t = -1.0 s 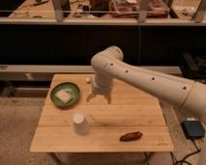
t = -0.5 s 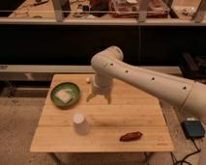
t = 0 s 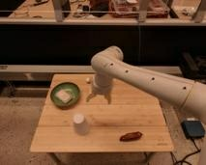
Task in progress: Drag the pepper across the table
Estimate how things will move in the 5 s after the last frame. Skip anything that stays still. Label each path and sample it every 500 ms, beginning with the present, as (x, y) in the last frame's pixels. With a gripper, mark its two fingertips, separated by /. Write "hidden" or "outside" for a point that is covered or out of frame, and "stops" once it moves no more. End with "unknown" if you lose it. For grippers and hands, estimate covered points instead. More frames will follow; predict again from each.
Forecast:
robot's right gripper: (108, 102)/(87, 100) (108, 102)/(87, 100) (108, 102)/(87, 100) (108, 102)/(87, 100) (108, 102)/(87, 100) (112, 106)/(93, 100) (129, 118)/(112, 108) (136, 128)/(119, 116) (136, 128)/(120, 116) (138, 139)/(122, 126) (138, 142)/(123, 127)

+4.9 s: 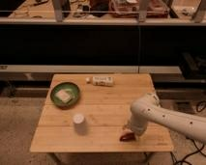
dark red pepper: (131, 136) (131, 136) (130, 138) (129, 137) (127, 133) (124, 129) (121, 124) (119, 119) (116, 114) (113, 110) (109, 106)
robot's right gripper: (138, 142)/(122, 127) (136, 142)/(125, 129) (128, 138)/(126, 136) (126, 134)/(125, 133) (124, 130)/(124, 129) (121, 126)/(120, 125) (119, 122)/(118, 121) (117, 116)/(116, 115) (113, 111)/(112, 110) (110, 107)/(110, 106) (106, 103)/(105, 103)

